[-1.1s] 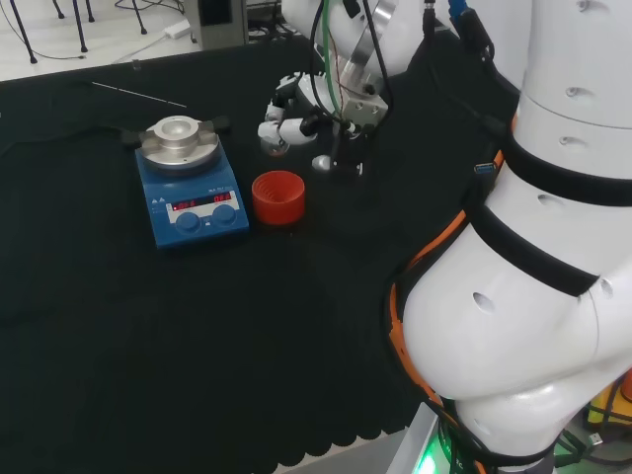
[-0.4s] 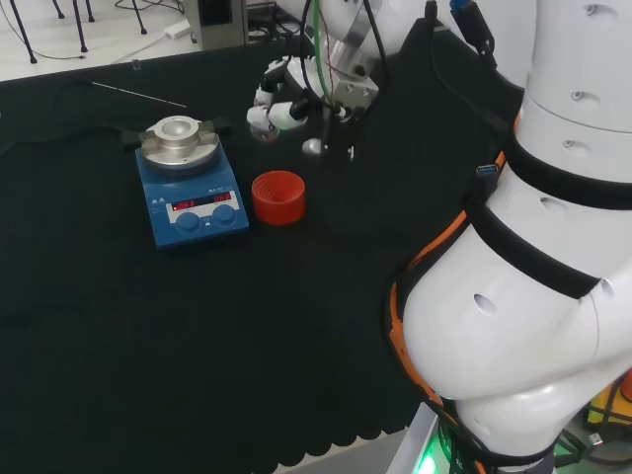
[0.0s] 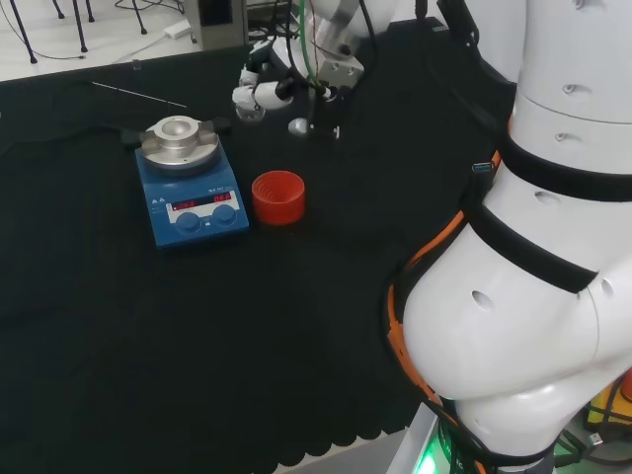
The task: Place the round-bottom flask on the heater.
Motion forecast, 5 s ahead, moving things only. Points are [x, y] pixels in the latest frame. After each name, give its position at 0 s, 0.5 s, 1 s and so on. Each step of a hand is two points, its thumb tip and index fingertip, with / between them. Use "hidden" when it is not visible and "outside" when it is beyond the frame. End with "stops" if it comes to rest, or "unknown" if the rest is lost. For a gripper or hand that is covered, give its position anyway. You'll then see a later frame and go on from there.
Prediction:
round-bottom glass flask: [248, 106] [217, 97] [192, 99] [178, 99] [171, 102] [170, 110] [173, 114] [174, 117] stops
white robot hand: [261, 96]/[247, 83] [230, 85]/[216, 74] [203, 87]/[188, 76] [189, 85]/[174, 75] [181, 89]/[167, 80] [179, 96]/[165, 87] [183, 100]/[168, 91] [185, 103]/[171, 94] [185, 106]/[172, 98] [183, 107]/[170, 99] [183, 105]/[168, 91]

